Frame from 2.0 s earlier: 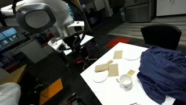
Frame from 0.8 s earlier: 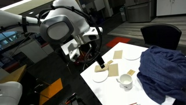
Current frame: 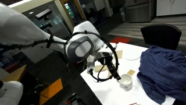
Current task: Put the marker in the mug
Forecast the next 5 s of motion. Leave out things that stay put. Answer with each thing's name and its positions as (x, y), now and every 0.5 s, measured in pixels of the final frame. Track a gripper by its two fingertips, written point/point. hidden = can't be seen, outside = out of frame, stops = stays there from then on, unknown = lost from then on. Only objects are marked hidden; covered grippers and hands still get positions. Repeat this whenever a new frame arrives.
brown-capped marker: (133, 104) (133, 104) (133, 104) (133, 104) (133, 104) (133, 104) (133, 104) (134, 104) (134, 100) (132, 80) (120, 62)
gripper: (120, 79)/(114, 69) (122, 92)/(118, 80) (124, 98)/(121, 85) (129, 104)/(125, 90) outside/(127, 95) outside/(128, 98) outside/(128, 101) outside outside/(132, 103) (133, 83)/(131, 81) (119, 61)/(118, 59)

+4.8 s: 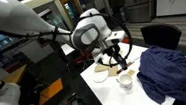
brown-capped marker: (125, 67) (112, 54) (108, 53) (109, 52) (111, 51) (109, 51) (107, 56) (109, 61) (112, 62) (115, 63) (118, 66)
gripper: (126, 69)/(124, 67) (112, 55)/(111, 54) (108, 54)/(107, 53) (109, 54)/(107, 53) (112, 52)/(112, 52) (109, 52)/(110, 51) (105, 59)/(107, 58) (109, 63)/(111, 62) (110, 64)/(112, 63) (114, 66)/(116, 64) (118, 68)/(119, 66)

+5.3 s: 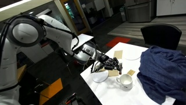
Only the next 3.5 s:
brown-capped marker: (121, 69) (124, 73) (125, 76) (126, 79) (127, 81) stops
gripper: (120, 70)/(122, 69) (124, 75)/(125, 74) (126, 76)/(127, 74) (124, 77)/(128, 73) (121, 78)/(128, 71) (120, 74)/(127, 67) (113, 59)/(121, 52) (107, 48)/(116, 41)

